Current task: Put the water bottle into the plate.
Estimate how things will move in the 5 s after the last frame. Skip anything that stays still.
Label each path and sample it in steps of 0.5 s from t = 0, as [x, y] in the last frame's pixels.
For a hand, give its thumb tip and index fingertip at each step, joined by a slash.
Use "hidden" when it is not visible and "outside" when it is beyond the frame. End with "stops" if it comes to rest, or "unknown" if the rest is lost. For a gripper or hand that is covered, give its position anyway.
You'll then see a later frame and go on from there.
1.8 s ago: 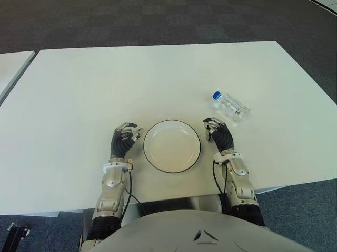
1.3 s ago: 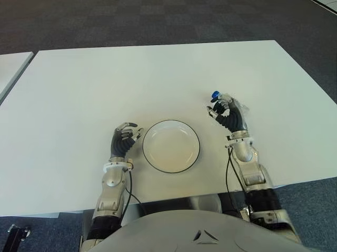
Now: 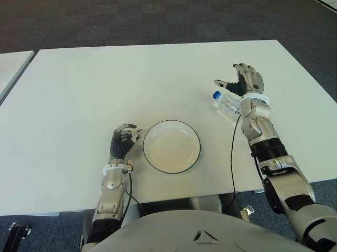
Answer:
clear water bottle with blue cap: [232, 107] [232, 107] [229, 107] [227, 107] [227, 108] [226, 108] [226, 108] [226, 107] [226, 108] [226, 107] [223, 103]
right robot hand: [215, 81]/[234, 66] [216, 96]/[233, 84] [210, 102]/[229, 91] [207, 105]/[227, 93] [207, 109]/[227, 94] [208, 112]/[226, 94] [209, 112]/[227, 97] [209, 111]/[227, 98] [208, 110]/[228, 98] [208, 108]/[228, 98] [205, 102]/[226, 94]

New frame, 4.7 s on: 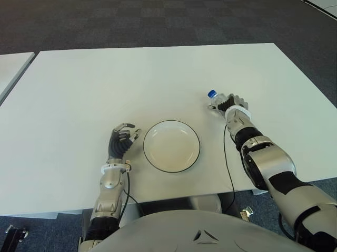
clear water bottle with blue cap: [226, 107] [221, 102] [214, 104] [212, 102] [200, 109] [188, 119] [177, 133] [169, 143] [167, 139] stops
right robot hand: [207, 107]/[229, 97] [203, 102]/[224, 93] [197, 104]/[216, 94] [194, 106]/[213, 89] [184, 121]/[197, 96] [176, 137]/[183, 104] [169, 153]/[171, 120] [164, 163]/[161, 131] [163, 156]/[159, 128] [161, 155]/[156, 128] [163, 157]/[151, 127]

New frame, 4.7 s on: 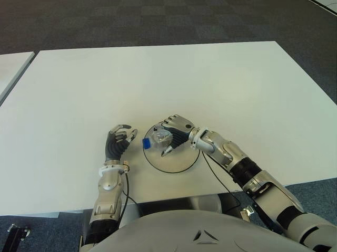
clear water bottle with blue cap: [166, 138] [167, 140] [169, 139] [169, 140] [170, 141] [171, 144] stops
right robot hand: [162, 155]/[154, 128] [164, 157]/[150, 126] [159, 155]/[151, 124] [159, 154]/[152, 123] [159, 155]/[153, 122] [160, 155]/[154, 122] [160, 155]/[154, 122] [161, 155]/[154, 121] [161, 153]/[154, 118] [162, 152]/[156, 115] [170, 141]/[171, 105]

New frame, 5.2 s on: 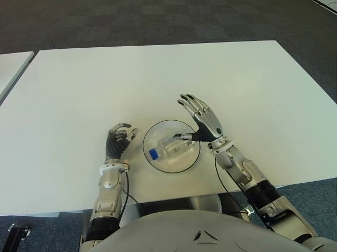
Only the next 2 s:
right robot hand: [174, 137]/[177, 101] [200, 113]/[216, 88] [200, 116]/[216, 94] [200, 120]/[211, 105] [199, 125]/[205, 117]

